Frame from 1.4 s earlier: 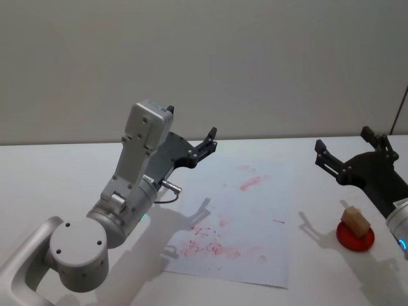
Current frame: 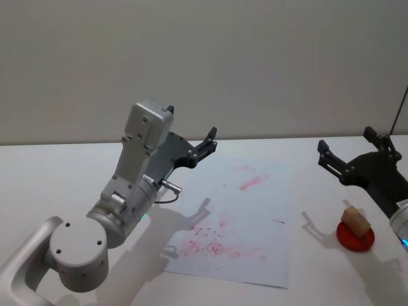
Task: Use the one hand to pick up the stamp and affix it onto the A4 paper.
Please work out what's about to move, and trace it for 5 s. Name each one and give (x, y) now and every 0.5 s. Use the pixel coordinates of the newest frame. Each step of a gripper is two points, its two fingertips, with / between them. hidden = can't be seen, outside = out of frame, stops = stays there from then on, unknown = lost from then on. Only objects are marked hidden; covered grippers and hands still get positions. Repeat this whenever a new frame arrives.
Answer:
wooden stamp: (356, 222) (356, 222) (356, 222) (356, 222) (356, 222) (356, 222) (355, 220) (336, 198) (296, 193) (251, 194) (246, 208)
robot's right gripper: (321, 147)/(364, 133) (347, 169)/(390, 156) (362, 208)/(404, 193) (351, 225)/(390, 207) (338, 225)/(375, 207) (339, 220)/(360, 209) (345, 217)/(353, 213) (329, 195)/(337, 191) (276, 173)/(284, 169) (240, 192)/(247, 187) (231, 214)/(238, 209)

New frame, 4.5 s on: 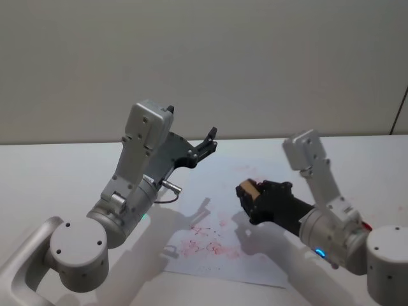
wooden stamp: (251, 194) (246, 208) (241, 222) (247, 207) (285, 180) (349, 183) (370, 194) (377, 205) (371, 216) (361, 222) (360, 223)
robot's right gripper: (240, 192)/(247, 187) (231, 214)/(238, 209) (232, 223)/(239, 218) (236, 211)/(243, 207) (268, 173)/(277, 170) (341, 178)/(351, 176) (366, 189)/(375, 186) (368, 203)/(377, 200) (361, 212)/(370, 209) (351, 216)/(366, 209) (340, 220)/(373, 205)

